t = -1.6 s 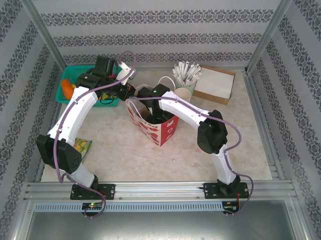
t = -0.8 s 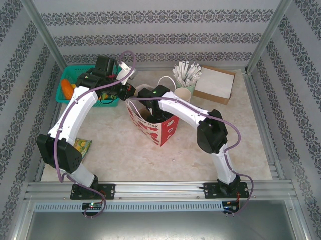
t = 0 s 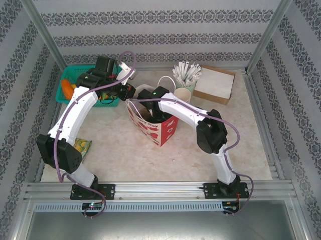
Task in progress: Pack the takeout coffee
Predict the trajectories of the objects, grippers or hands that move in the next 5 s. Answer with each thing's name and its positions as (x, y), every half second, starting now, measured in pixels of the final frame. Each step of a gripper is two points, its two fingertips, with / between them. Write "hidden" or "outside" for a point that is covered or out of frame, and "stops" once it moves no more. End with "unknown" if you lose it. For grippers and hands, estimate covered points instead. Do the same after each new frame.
robot's right gripper: (156, 132)/(169, 125) (155, 131)/(169, 125) (154, 129)/(167, 123) (154, 128)/(167, 122) (153, 128)/(167, 122) (153, 128)/(167, 122) (153, 128)/(167, 122) (153, 128)/(167, 121) (152, 125)/(168, 118) (151, 121)/(167, 113) (151, 117)/(168, 109)

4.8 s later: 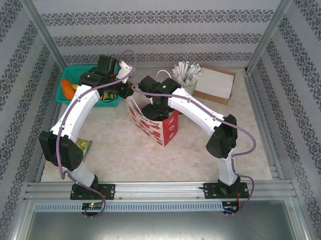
paper bag with red print: (153, 113) (154, 113) (154, 113) (154, 113) (153, 112) (151, 113) (157, 114) stops
robot's left gripper: (134, 90)/(134, 90) (134, 90)/(134, 90) (134, 90)/(134, 90) (133, 92)/(133, 92) (132, 93)/(132, 93) (126, 98)/(127, 98) (130, 104)/(130, 104) (120, 104)/(137, 100) (110, 94)/(130, 91) (111, 94)/(131, 91) (113, 95)/(132, 92)
robot's right gripper: (150, 118)/(168, 110) (151, 114)/(169, 106) (151, 108)/(170, 100) (163, 102)/(183, 97) (177, 108)/(193, 114) (168, 97)/(183, 102) (190, 72)/(203, 75) (190, 74)/(200, 74) (201, 72)/(208, 73) (200, 72)/(204, 73) (199, 75)/(201, 75)

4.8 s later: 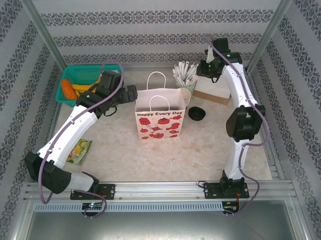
white paper-wrapped straw: (191, 76) (192, 76) (194, 76) (195, 76) (192, 78) (192, 77) (192, 76) (199, 71) (199, 78) (175, 100) (153, 101)
robot's left gripper: (113, 95)/(132, 92) (113, 95)/(133, 92) (114, 96)/(134, 92) (113, 93)/(132, 89) (114, 93)/(133, 90) (114, 93)/(133, 90) (114, 93)/(133, 90) (114, 94)/(133, 91) (103, 100)/(122, 94) (112, 108)/(129, 100) (116, 109)/(133, 102)
robot's right gripper: (199, 73)/(203, 74) (200, 74)/(202, 74) (205, 73)/(205, 73) (208, 69)/(209, 69) (202, 72)/(208, 72) (199, 72)/(208, 72) (200, 70)/(206, 70) (208, 65)/(208, 65) (224, 70)/(224, 70) (186, 91)/(187, 91) (161, 92)/(163, 91)

